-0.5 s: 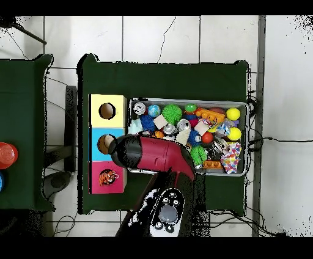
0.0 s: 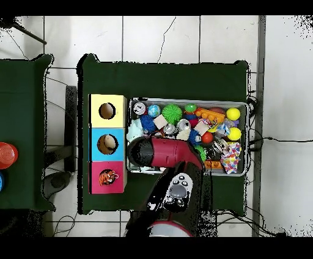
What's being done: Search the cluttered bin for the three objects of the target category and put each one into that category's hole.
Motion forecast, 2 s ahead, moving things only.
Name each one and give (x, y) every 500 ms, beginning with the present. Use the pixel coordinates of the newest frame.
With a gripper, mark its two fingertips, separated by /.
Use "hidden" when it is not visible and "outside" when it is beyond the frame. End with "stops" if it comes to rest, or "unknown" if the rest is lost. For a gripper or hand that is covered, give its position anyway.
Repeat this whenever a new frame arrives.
gripper: (168, 143)/(168, 143) (175, 134)/(175, 134) (181, 124)/(181, 124) (180, 117)/(180, 117) (184, 117)/(184, 117)

